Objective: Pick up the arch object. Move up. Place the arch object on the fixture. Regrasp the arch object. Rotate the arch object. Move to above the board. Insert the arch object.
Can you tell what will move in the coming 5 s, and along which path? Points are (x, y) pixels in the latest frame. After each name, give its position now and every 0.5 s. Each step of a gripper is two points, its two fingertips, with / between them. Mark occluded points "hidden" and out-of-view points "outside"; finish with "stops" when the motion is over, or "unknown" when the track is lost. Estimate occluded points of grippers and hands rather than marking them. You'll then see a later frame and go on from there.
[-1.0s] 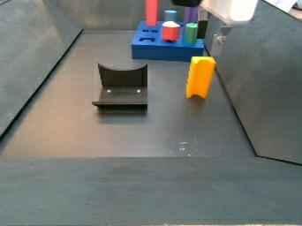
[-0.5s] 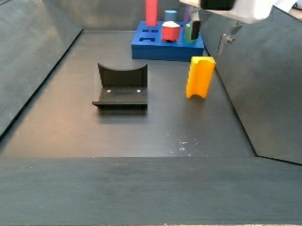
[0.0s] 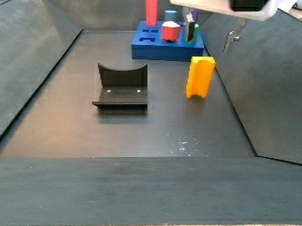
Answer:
yellow arch block: (200, 77) (200, 77) (200, 77) (201, 77) (202, 77) (205, 68) (211, 44) (216, 28) hidden hidden hidden
gripper: (190, 40)/(223, 51) (188, 42)/(225, 49) (187, 44)/(225, 46) (187, 54)/(223, 54) (185, 69)/(219, 69) (195, 67)/(209, 67) (201, 42)/(217, 42) (208, 12)/(225, 13) outside outside outside

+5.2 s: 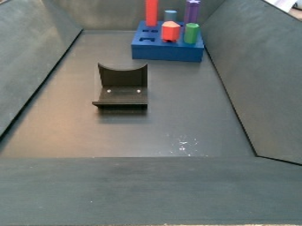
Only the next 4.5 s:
yellow arch block: hidden hidden hidden (149, 2) (149, 8) (149, 16) (149, 22) (149, 23) (147, 28) (146, 35)
gripper: outside outside outside outside (143, 5)/(156, 6) (143, 15)/(155, 16) (144, 19)/(155, 19) (144, 19)/(155, 20) (141, 25)/(152, 26) (141, 33)/(152, 34)

